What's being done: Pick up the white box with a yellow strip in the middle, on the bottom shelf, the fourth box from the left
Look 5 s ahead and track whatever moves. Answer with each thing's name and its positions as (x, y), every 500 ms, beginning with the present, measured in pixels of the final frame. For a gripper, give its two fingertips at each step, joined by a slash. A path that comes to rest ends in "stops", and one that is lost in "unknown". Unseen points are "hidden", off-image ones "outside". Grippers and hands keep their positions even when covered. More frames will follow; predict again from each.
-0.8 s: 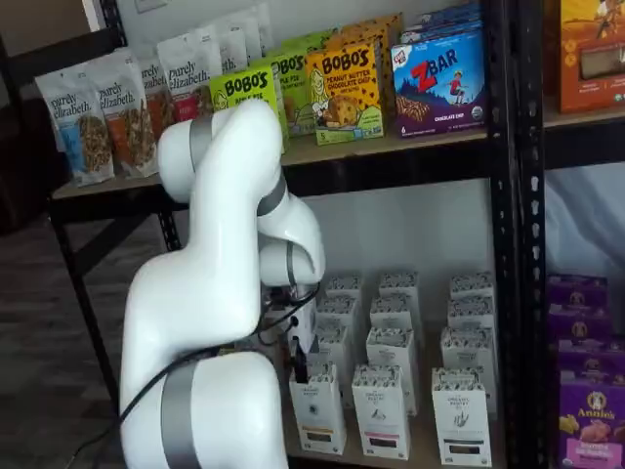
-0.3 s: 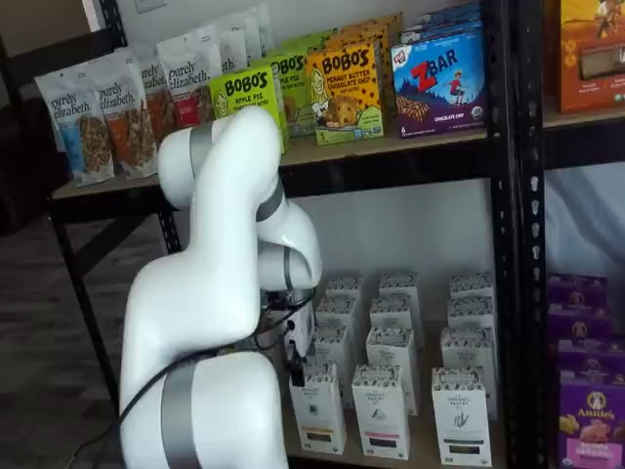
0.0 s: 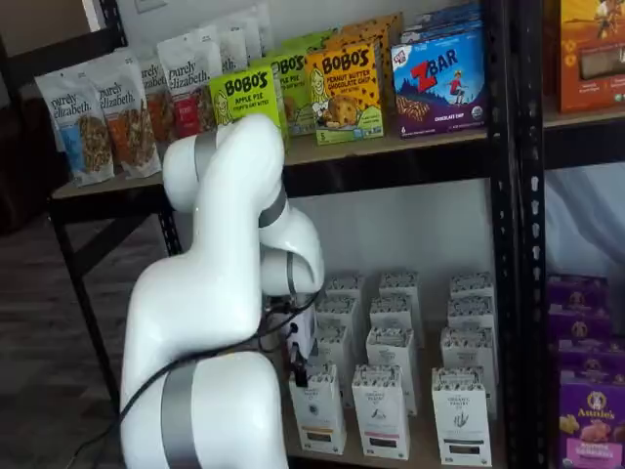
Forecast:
white box with yellow strip: (318, 409) (318, 409) (318, 409) (318, 409) (318, 409) (318, 409) (318, 409) (318, 410) (316, 411) (314, 413) (310, 420)
gripper: (302, 380)/(311, 352) (308, 381)/(316, 354) (312, 383)/(320, 355) (312, 388)/(321, 361) (313, 392)/(321, 365) (315, 395)/(323, 368) (315, 394)/(322, 372) (314, 395)/(320, 374) (314, 393)/(319, 377) (312, 394)/(317, 379) (305, 402)/(310, 386)

